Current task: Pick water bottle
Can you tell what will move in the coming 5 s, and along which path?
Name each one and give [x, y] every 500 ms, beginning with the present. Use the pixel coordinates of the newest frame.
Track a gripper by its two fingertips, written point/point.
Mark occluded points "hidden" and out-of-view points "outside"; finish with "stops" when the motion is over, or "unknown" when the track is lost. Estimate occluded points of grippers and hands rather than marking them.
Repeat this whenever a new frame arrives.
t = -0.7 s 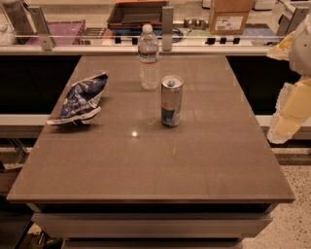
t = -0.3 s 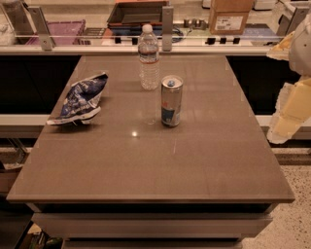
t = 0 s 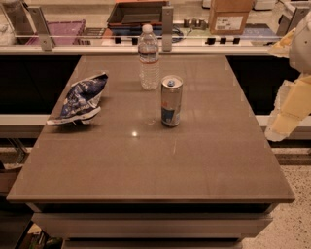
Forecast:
robot gripper: [273, 137]/[271, 126] [256, 120]/[257, 107] [238, 100]/[241, 88] [218, 81]/[224, 69] [199, 66]/[207, 54] [172, 57]/[180, 47] [164, 54]/[173, 44] [161, 51]/[169, 41] [152, 44]/[160, 35] [140, 37]/[148, 28] [132, 41]/[139, 32]

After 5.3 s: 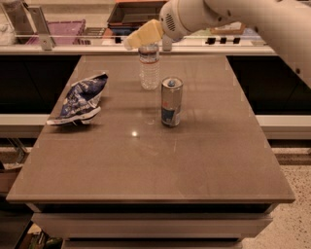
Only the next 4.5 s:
clear plastic water bottle: [149, 58] [149, 58] [149, 58] [148, 58] [146, 59] [146, 59] [145, 59] [149, 51] [154, 39] [157, 26]
robot gripper: [127, 45]/[134, 36] [125, 50]/[133, 40] [125, 53]/[133, 42] [128, 51]/[134, 43] [133, 50]/[137, 42] [133, 50]/[136, 42] [132, 50]/[136, 42] [136, 41]/[140, 34] [141, 28]/[144, 21] [143, 12]/[147, 6]

